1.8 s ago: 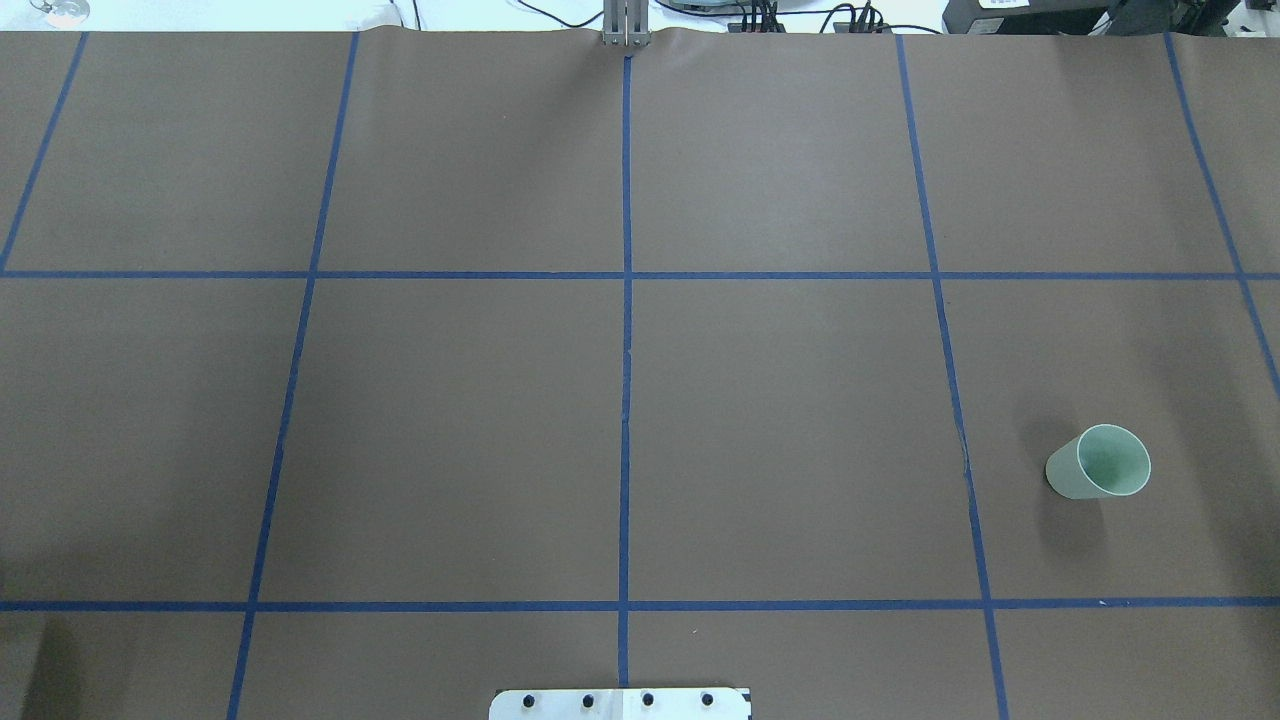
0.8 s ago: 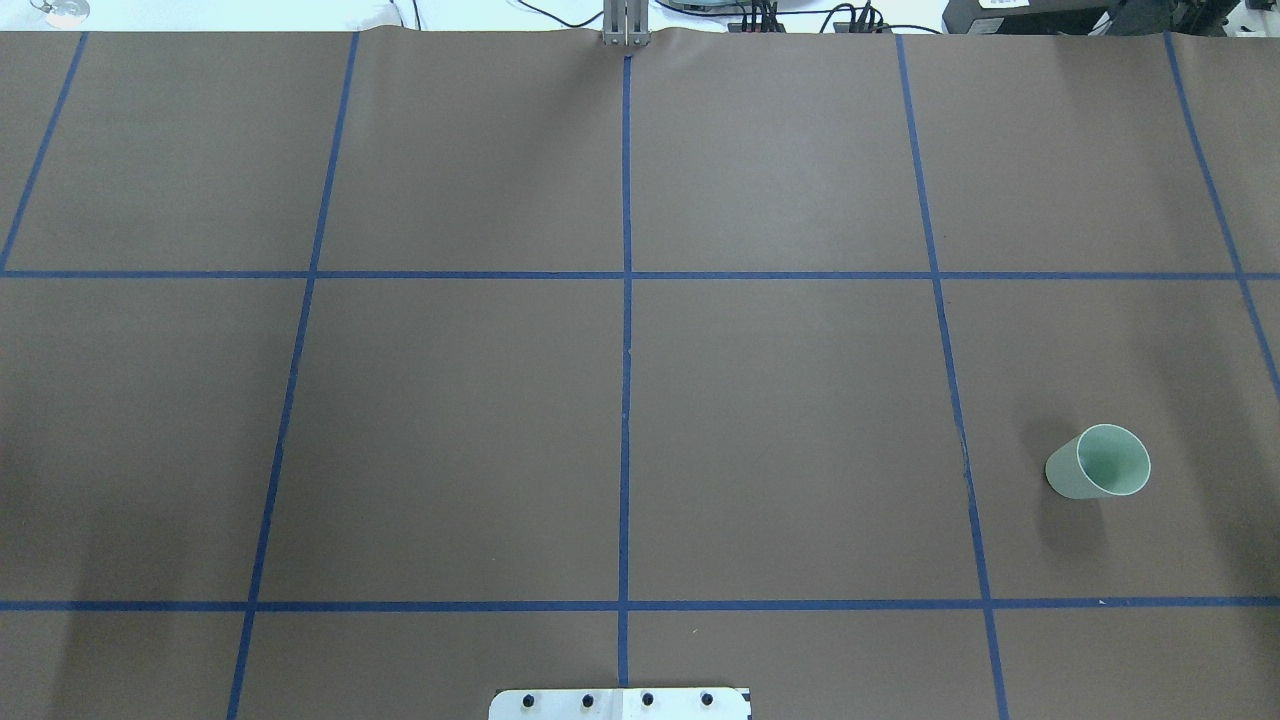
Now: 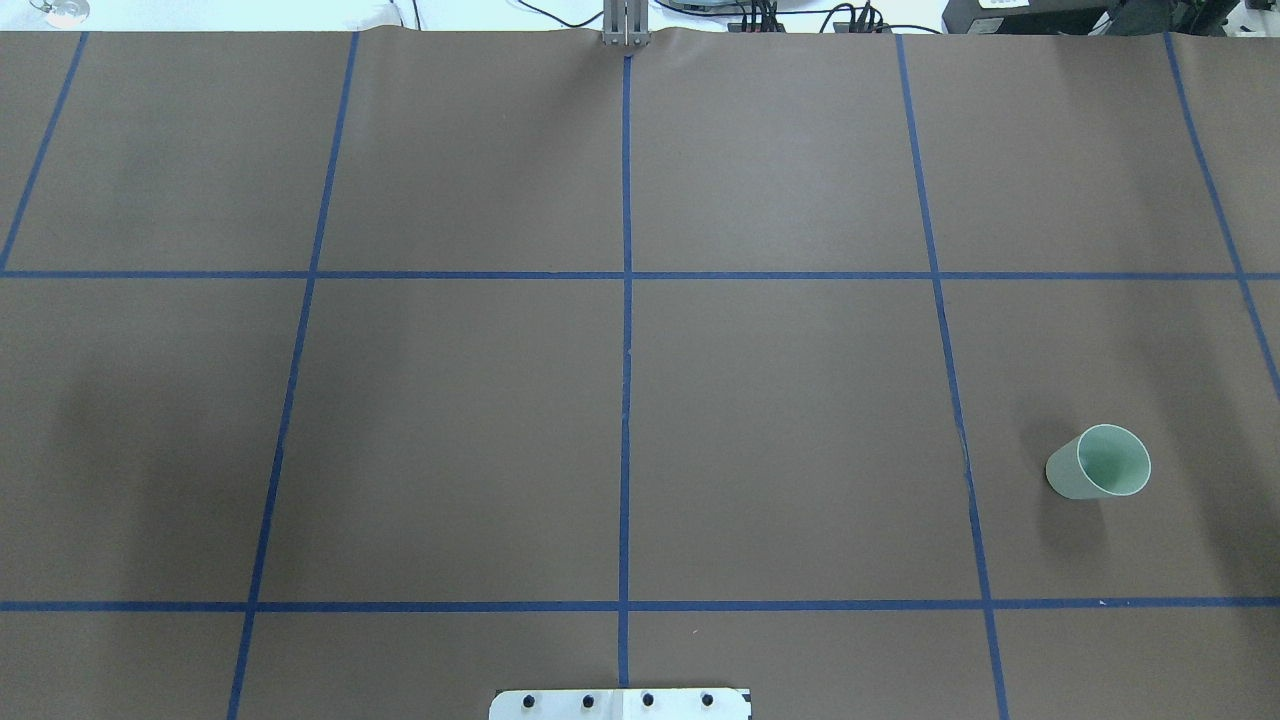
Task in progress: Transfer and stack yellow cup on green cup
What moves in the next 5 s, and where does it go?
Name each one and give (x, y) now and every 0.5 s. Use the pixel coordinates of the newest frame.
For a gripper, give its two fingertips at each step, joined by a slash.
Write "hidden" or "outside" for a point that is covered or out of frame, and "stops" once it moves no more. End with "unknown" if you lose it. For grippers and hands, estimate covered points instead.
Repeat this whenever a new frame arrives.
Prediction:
yellow cup: hidden (30, 86) (160, 127) (319, 215) (483, 337) (572, 398) (609, 424) (629, 434) (619, 415) stops
robot's left gripper: outside outside/(21, 93) (161, 118)/(214, 125) (318, 198)/(364, 206) (481, 318)/(528, 333) (570, 381)/(618, 401) (631, 413)/(675, 447) (638, 414)/(675, 461) (625, 389)/(661, 435) stops
robot's right gripper: outside outside (1055, 219)/(1123, 223) (803, 236)/(876, 245) (702, 288)/(775, 297) (635, 317)/(707, 326) (620, 327)/(687, 336) (618, 351)/(683, 360) (629, 367)/(693, 376) (630, 384)/(689, 391) (631, 404)/(684, 409)

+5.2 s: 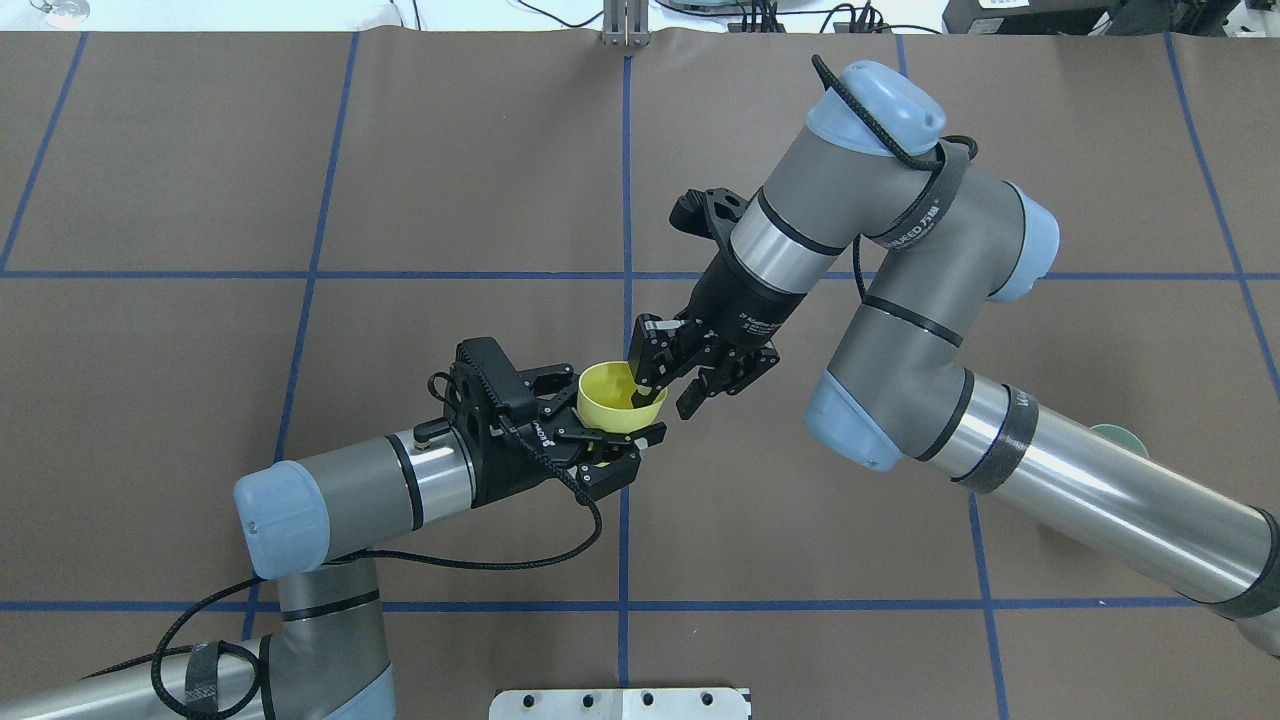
yellow cup: (618, 408) (620, 410) (622, 412) (624, 414) (627, 410) (645, 389) (794, 229) (955, 183) (1095, 277) (1142, 364) (1140, 411)
robot's left gripper: (628, 384)/(665, 430) (629, 387)/(666, 433) (630, 392)/(666, 438) (632, 393)/(669, 439) (630, 393)/(668, 439) (613, 384)/(663, 442) (574, 365)/(626, 416) (429, 279)/(484, 320) (235, 199)/(301, 224) (98, 163)/(170, 181) (58, 165)/(132, 183)
robot's right gripper: (634, 409)/(680, 413) (637, 411)/(670, 414) (639, 410)/(667, 413) (642, 410)/(663, 412) (656, 413)/(659, 413) (672, 386)/(676, 387) (816, 219)/(819, 220) (993, 165)/(997, 165) (1139, 274)/(1142, 273) (1186, 357)/(1189, 356) (1167, 405)/(1170, 404)

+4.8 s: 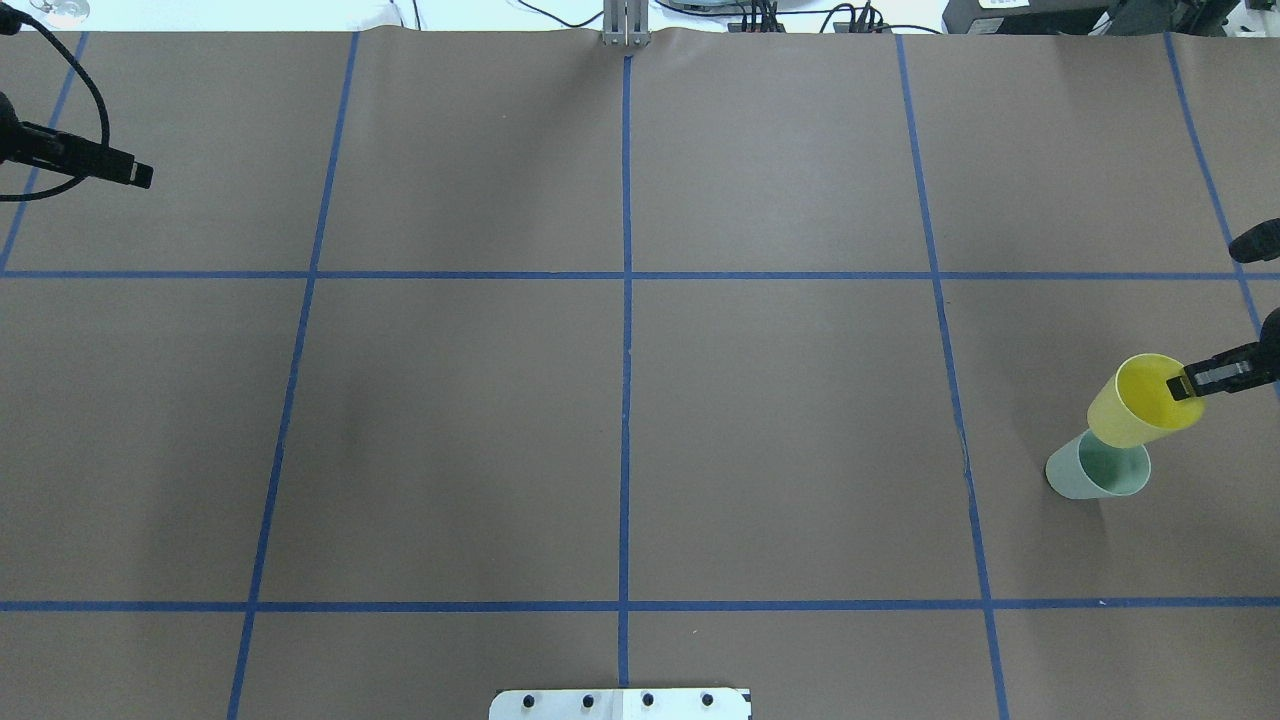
yellow cup: (1144, 402) (1135, 421) (1127, 441) (1116, 458) stops
robot's left gripper: (71, 163)/(144, 181) (55, 166)/(129, 184) (52, 165)/(126, 183) (40, 162)/(115, 180) outside/(14, 181) outside outside outside outside outside outside
robot's right gripper: (1174, 388)/(1177, 388) (1167, 413)/(1170, 412) (1171, 423)/(1175, 422) (1141, 421)/(1163, 414) (1163, 371)/(1234, 343) outside outside outside outside outside outside

